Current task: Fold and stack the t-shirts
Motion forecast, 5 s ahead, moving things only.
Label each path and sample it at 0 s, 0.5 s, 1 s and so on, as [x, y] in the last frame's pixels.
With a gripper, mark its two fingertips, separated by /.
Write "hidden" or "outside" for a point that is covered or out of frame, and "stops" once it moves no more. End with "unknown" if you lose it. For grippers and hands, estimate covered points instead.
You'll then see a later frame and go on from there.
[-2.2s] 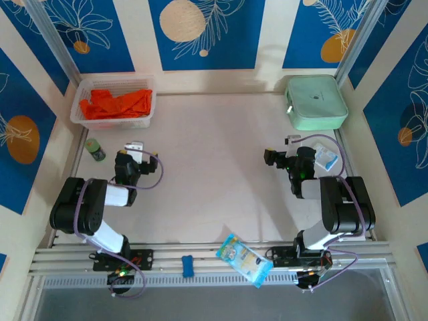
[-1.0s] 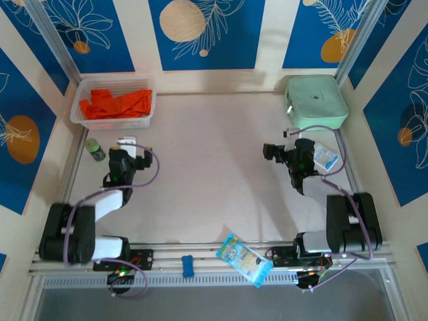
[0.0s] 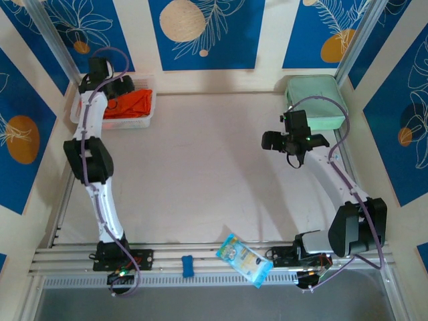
orange t-shirt: [116, 105] [116, 105] [116, 105] [119, 96] [142, 101] [158, 111] [182, 142] [198, 156] [205, 162] stops
robot's left gripper: [109, 94]/[128, 86] [121, 109]/[136, 103] [129, 105]/[129, 105] [119, 66]/[119, 66] [168, 101]/[169, 101] [189, 110]/[190, 110] [246, 169]/[246, 169] [246, 173]/[264, 181] [192, 143]/[210, 142] [191, 145]/[208, 144] [199, 143]/[199, 143]
robot's right gripper: [269, 141]/[290, 143] [267, 146]/[286, 147] [262, 147]/[276, 147] [263, 139]/[278, 140] [265, 138]/[280, 141] [267, 138]/[281, 141] [280, 139]/[294, 145] [293, 148]/[306, 156] [263, 169]/[275, 178] [251, 182]/[265, 188] [253, 181]/[259, 183]

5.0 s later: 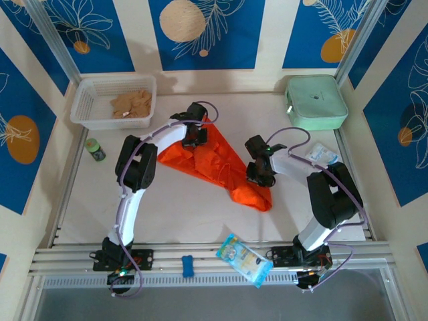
orange t-shirt: [205, 162] [205, 160] [209, 143] [204, 150] [207, 157] [207, 157] [207, 156] [211, 153] [215, 149] stops
robot's left gripper: [199, 142]/[199, 142] [198, 128]/[198, 128] [196, 148]/[196, 148] [225, 207]/[231, 210] [220, 190]/[238, 198] [163, 166]/[181, 165] [160, 178]/[175, 176] [170, 184]/[185, 182] [181, 190]/[198, 189] [176, 169]/[199, 168] [173, 175]/[196, 174]
robot's right gripper: [253, 181]/[259, 183] [265, 176]/[265, 176] [273, 124]/[273, 124] [263, 104]/[263, 104] [257, 115]/[268, 120] [257, 151]/[268, 156] [252, 175]/[255, 176] [258, 160]/[260, 161] [262, 151]/[269, 153] [265, 170]/[278, 173] [263, 174]/[272, 178]

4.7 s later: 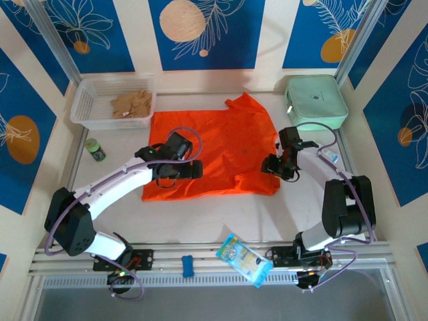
orange t-shirt: [215, 150] [215, 150] [215, 150] [216, 153] [216, 156] [217, 159] stops
robot's left gripper: [175, 172]/[197, 171] [173, 175]/[196, 174] [174, 175]/[196, 175] [175, 178]/[197, 178] [175, 181]/[197, 181] [174, 182]/[197, 182] [163, 185]/[184, 183] [165, 184]/[185, 182] [163, 184]/[184, 183] [158, 173]/[182, 172] [153, 185]/[173, 182]
robot's right gripper: [265, 172]/[276, 175] [263, 175]/[270, 177] [264, 175]/[264, 175] [260, 185]/[261, 185] [263, 208]/[266, 209] [263, 211]/[270, 215] [257, 208]/[261, 209] [256, 216]/[259, 217] [262, 221]/[265, 222] [262, 178]/[274, 183] [277, 180]/[284, 183]

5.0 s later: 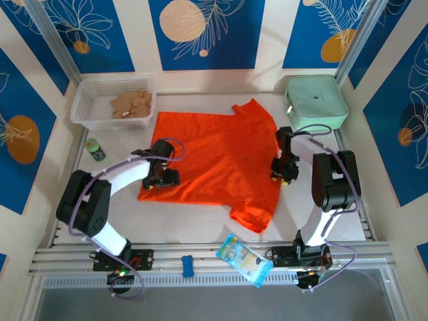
orange t-shirt: [218, 162] [224, 164] [230, 167] [231, 167] stops
robot's left gripper: [153, 185]/[173, 183] [160, 191]/[179, 188] [168, 205]/[190, 201] [154, 153]/[178, 148] [155, 135]/[176, 132] [148, 136]/[171, 134] [159, 131]/[178, 130] [163, 129]/[176, 129] [163, 128]/[173, 129] [170, 127]/[174, 127] [173, 128]/[173, 128]
robot's right gripper: [278, 181]/[284, 183] [287, 181]/[287, 181] [297, 177]/[297, 177] [294, 171]/[303, 173] [266, 152]/[271, 154] [208, 138]/[214, 139] [212, 144]/[218, 144] [214, 146]/[220, 146] [216, 147]/[219, 147] [216, 147]/[219, 147] [218, 146]/[227, 146]

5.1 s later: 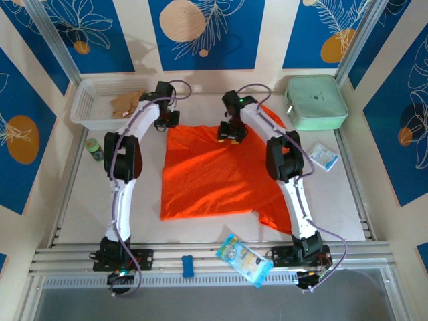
orange t-shirt: [233, 170] [233, 167] [232, 167] [228, 170] [224, 174] [221, 177] [221, 177] [221, 177] [223, 170] [224, 160] [226, 149]
robot's left gripper: [173, 126]/[173, 126] [168, 120]/[168, 120] [167, 119]/[167, 119] [167, 120]/[167, 120] [167, 123]/[167, 123] [167, 124]/[167, 124] [167, 124]/[167, 124] [167, 125]/[168, 125] [167, 126]/[168, 126] [168, 126]/[168, 126] [165, 106]/[165, 106]
robot's right gripper: [223, 141]/[233, 142] [262, 121]/[273, 122] [268, 127]/[276, 127] [268, 133]/[268, 133] [249, 145]/[249, 145] [240, 140]/[251, 140] [255, 115]/[266, 117] [250, 122]/[260, 124] [253, 126]/[258, 128] [255, 126]/[255, 126] [268, 90]/[268, 90]

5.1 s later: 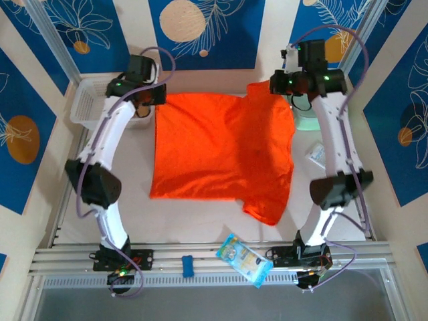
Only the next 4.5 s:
orange t-shirt: [227, 147] [224, 127] [212, 169] [211, 199] [220, 182] [223, 160] [223, 157] [223, 159] stops
robot's left gripper: [160, 96]/[160, 96] [125, 90]/[126, 90] [51, 131]/[51, 131] [77, 116]/[78, 116] [139, 117]/[139, 117] [163, 110]/[164, 110] [164, 107]/[164, 107] [162, 113]/[162, 113] [161, 111]/[161, 111] [161, 109]/[161, 109]
robot's right gripper: [273, 84]/[273, 84] [306, 85]/[307, 85] [370, 142]/[370, 142] [331, 99]/[331, 99] [281, 92]/[281, 92] [267, 91]/[267, 91] [268, 94]/[268, 94] [271, 103]/[271, 103] [271, 112]/[271, 112] [273, 115]/[273, 115]

